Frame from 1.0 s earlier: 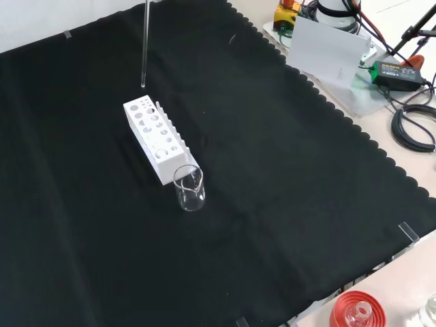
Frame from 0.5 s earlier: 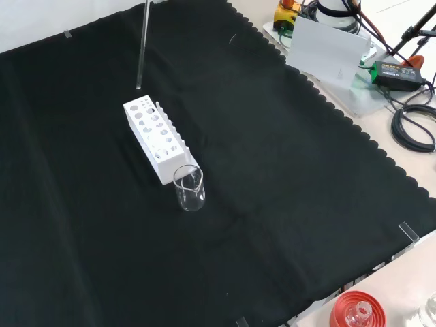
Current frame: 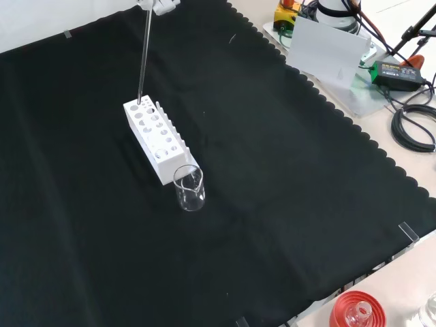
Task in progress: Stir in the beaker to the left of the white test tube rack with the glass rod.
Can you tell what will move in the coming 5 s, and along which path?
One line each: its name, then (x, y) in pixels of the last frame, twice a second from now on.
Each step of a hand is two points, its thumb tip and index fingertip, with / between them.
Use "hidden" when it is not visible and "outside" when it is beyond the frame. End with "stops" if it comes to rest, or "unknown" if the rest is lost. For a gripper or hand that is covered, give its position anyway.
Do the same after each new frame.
glass stirring rod: (146, 42) (158, 53) (169, 64) (183, 78) (190, 88) (195, 103) (196, 117) (194, 129) (188, 137) (180, 143) (175, 148)
white five-fingered robot hand: (155, 7)/(148, 4) (167, 16)/(159, 14) (178, 26)/(171, 25) (191, 38)/(183, 36) (199, 51)/(192, 51) (203, 67)/(196, 67) (203, 84)/(196, 84) (200, 100)/(194, 101) (193, 110)/(186, 112) (182, 117)/(176, 119) (176, 123)/(170, 124)

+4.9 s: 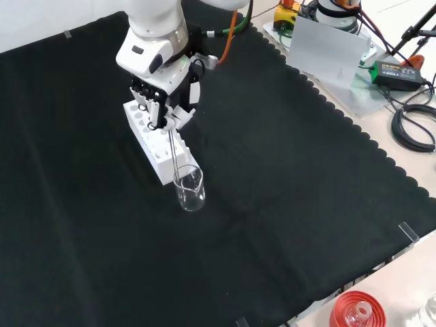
glass stirring rod: (173, 148) (183, 149) (193, 151) (187, 154) (180, 155) (187, 151) (188, 149) (181, 153) (174, 156) (178, 150) (184, 144)
white five-fingered robot hand: (174, 123)/(168, 124) (186, 125)/(180, 126) (198, 127)/(192, 128) (191, 129)/(185, 131) (184, 130)/(178, 132) (192, 125)/(186, 126) (193, 124)/(187, 125) (185, 129)/(179, 130) (176, 134)/(170, 135) (180, 124)/(174, 125) (189, 118)/(183, 119)

